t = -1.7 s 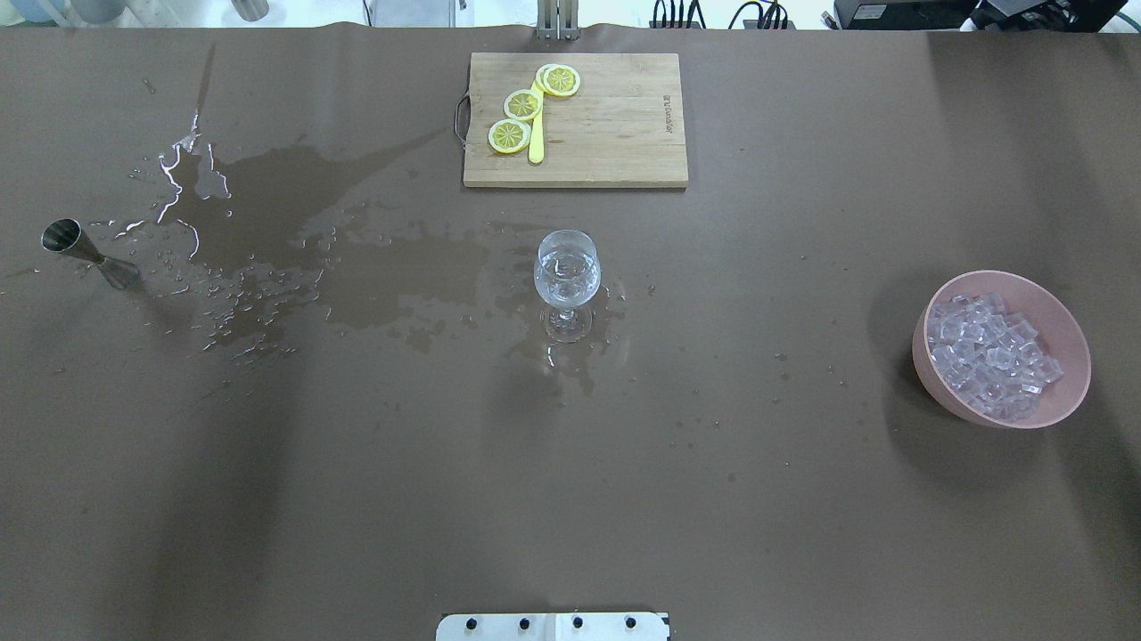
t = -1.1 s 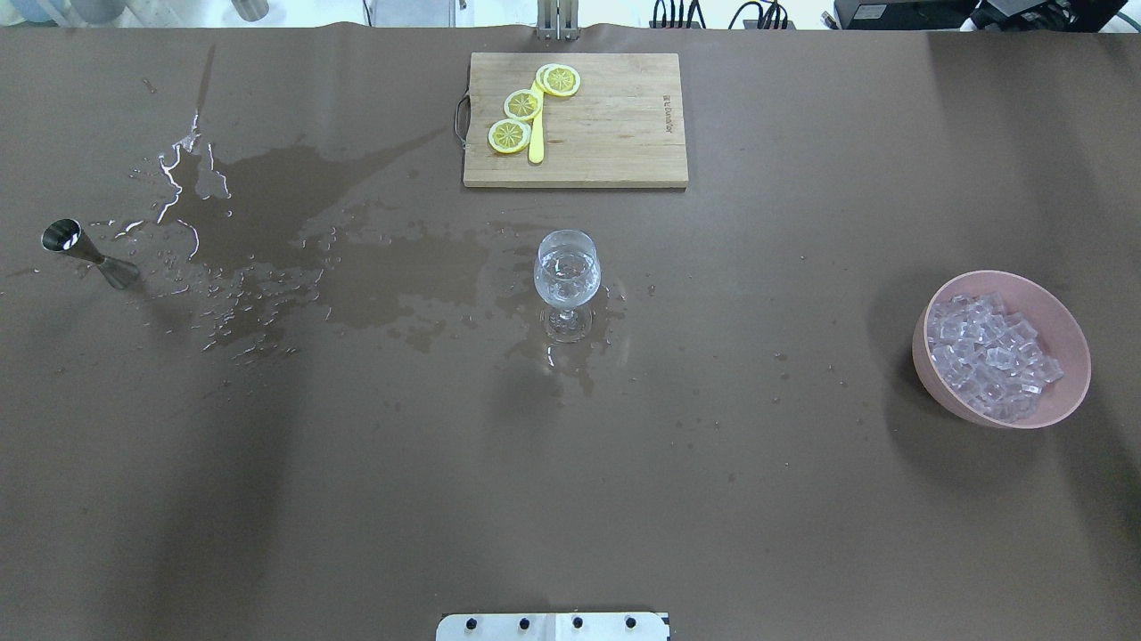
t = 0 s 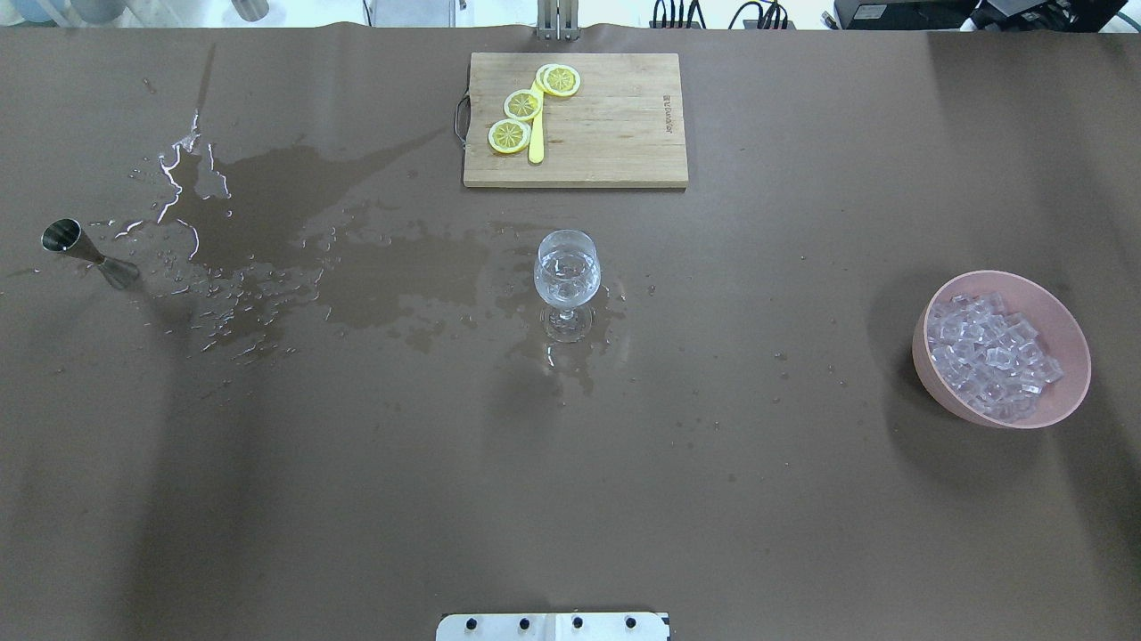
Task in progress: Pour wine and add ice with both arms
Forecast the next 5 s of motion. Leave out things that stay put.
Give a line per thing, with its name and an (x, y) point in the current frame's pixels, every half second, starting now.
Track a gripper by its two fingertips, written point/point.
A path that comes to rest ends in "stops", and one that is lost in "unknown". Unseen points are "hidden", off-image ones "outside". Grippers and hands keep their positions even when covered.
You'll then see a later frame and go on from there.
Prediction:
robot's left gripper: outside outside outside outside outside outside/(18, 279) outside/(66, 282) (26, 278)/(94, 275) (41, 269)/(108, 266) (57, 261)/(119, 259) (57, 246)/(119, 243)

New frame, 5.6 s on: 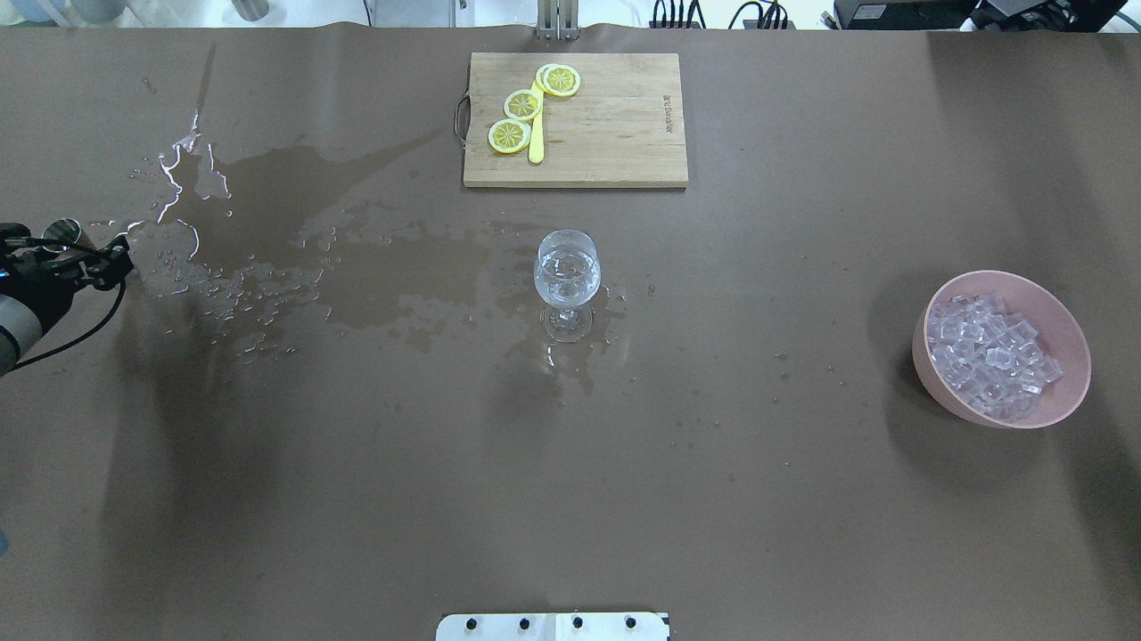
steel jigger: (91, 255) (91, 255) (91, 255) (91, 254) (91, 253) (129, 240) (218, 213) (346, 164) (389, 145) (417, 141) (453, 163)
robot's left gripper: (62, 245)/(125, 242) (61, 248)/(125, 246) (72, 248)/(128, 246) (78, 248)/(125, 247) (102, 246)/(118, 246) (156, 243)/(170, 243) (270, 214)/(284, 215) (363, 168)/(378, 172) (403, 151)/(418, 154) (430, 138)/(445, 145) (460, 173)/(476, 182)

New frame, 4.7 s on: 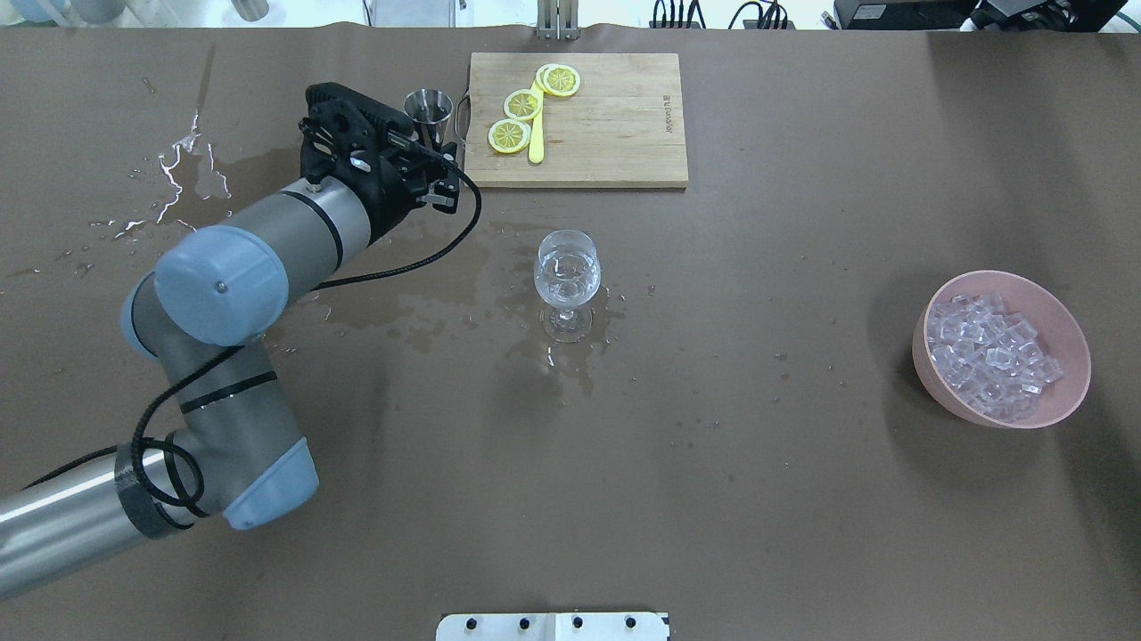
steel jigger: (435, 139) (465, 178) (472, 186) (483, 193) (505, 214) (511, 215) stops
robot's left gripper: (440, 143)/(455, 150) (466, 181)/(481, 191) (468, 180)/(482, 193) (478, 188)/(491, 202) (501, 207)/(513, 222) (506, 207)/(517, 222) (506, 200)/(515, 215) (509, 200)/(517, 217) (506, 195)/(512, 211) stops

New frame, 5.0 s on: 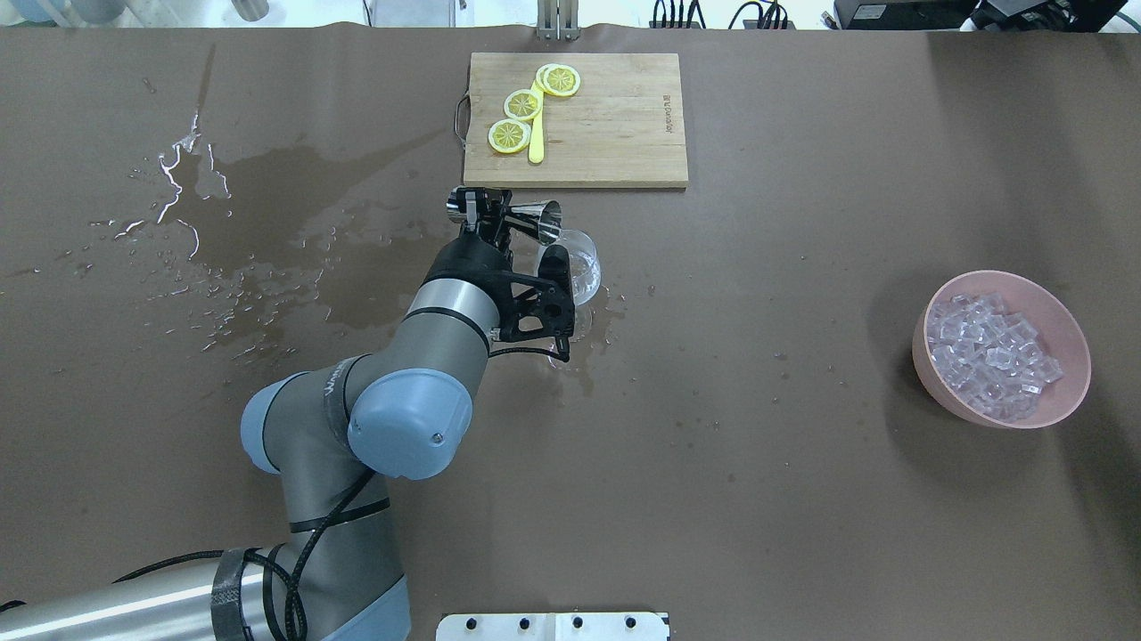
steel jigger: (517, 215) (516, 212) (510, 205) (508, 203) (453, 191) (359, 171) (265, 151) (170, 135) (73, 120) (36, 112) (65, 118)
robot's left gripper: (505, 192)/(508, 208) (513, 188)/(514, 205) (509, 182)/(508, 198) (503, 180)/(501, 197) (499, 174)/(501, 191) (399, 156)/(411, 170) (273, 148)/(290, 156) (167, 156)/(183, 160) (62, 126)/(78, 127) (38, 106)/(55, 105) (73, 116)/(88, 114)

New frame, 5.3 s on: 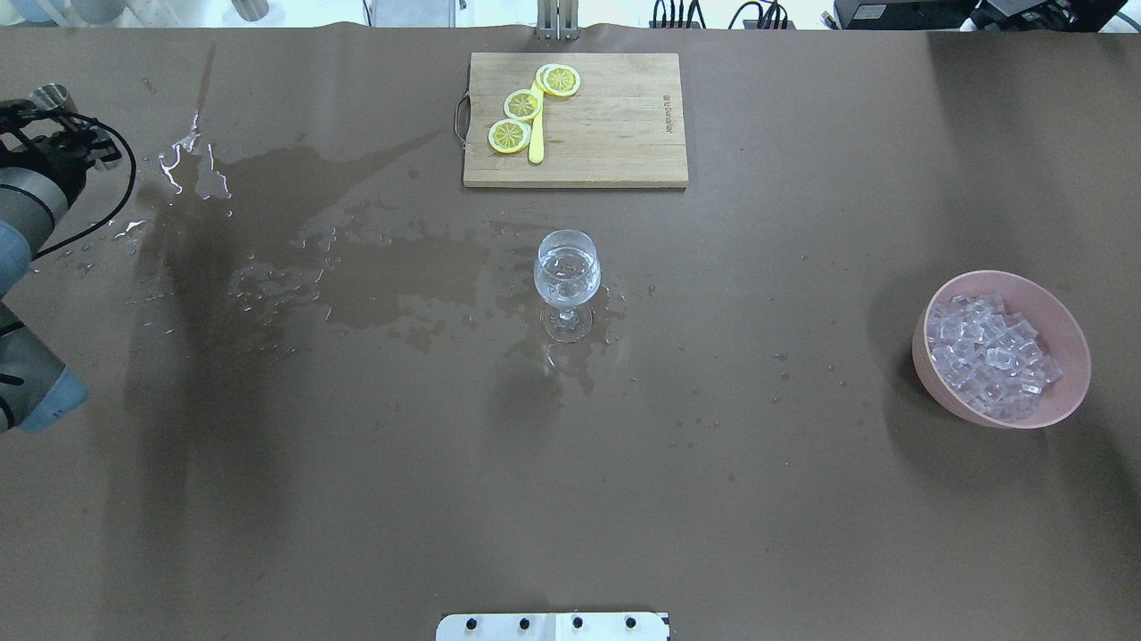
steel jigger: (79, 128) (90, 142) (92, 148) (93, 162) stops
robot's left gripper: (84, 128)/(99, 126) (92, 145)/(107, 143) (95, 150)/(111, 148) (87, 160)/(132, 155) (72, 189)/(135, 185) (31, 204)/(93, 200) outside/(42, 185) outside outside outside outside
robot's right gripper: outside outside outside outside outside outside outside outside outside outside (1075, 256)/outside

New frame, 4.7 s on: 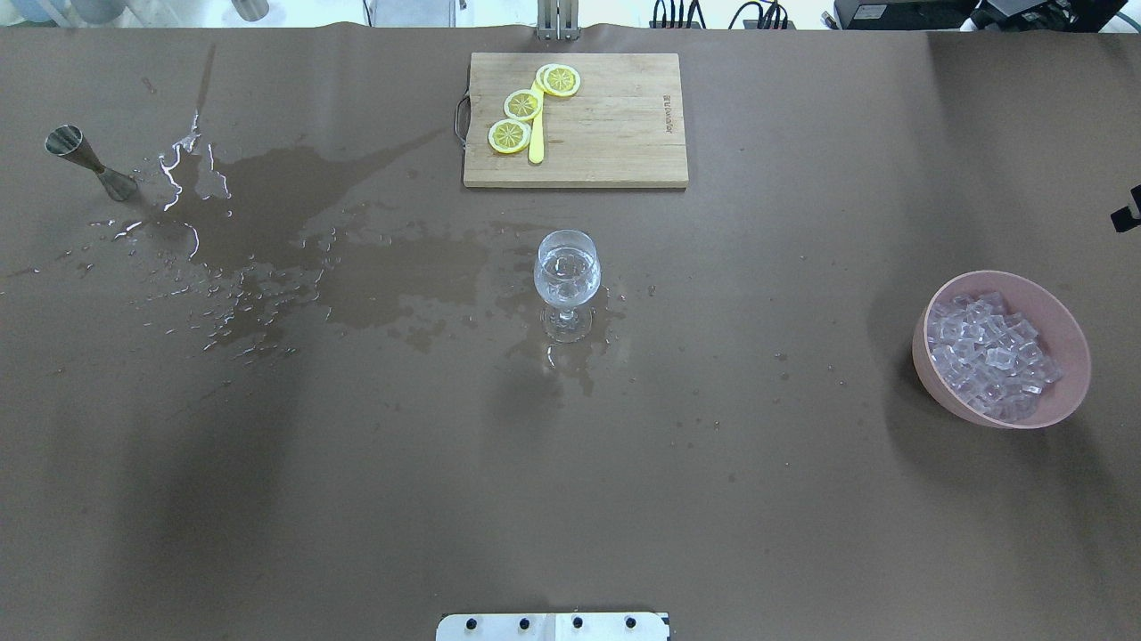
clear ice cube: (986, 372) (986, 372) (986, 372) (986, 372) (986, 372) (986, 372) (983, 372) (982, 371) (987, 355) (994, 329) (977, 279)
robot's right gripper: (1120, 224)/outside (1048, 279)/(1113, 265) (1011, 330)/(1066, 304) (1000, 355)/(1048, 323) (991, 369)/(1038, 334) (988, 373)/(1028, 342) (985, 373)/(1022, 345) (985, 372)/(1018, 346) (990, 364)/(1005, 352) (995, 330)/(1012, 317) (966, 268)/(986, 257)

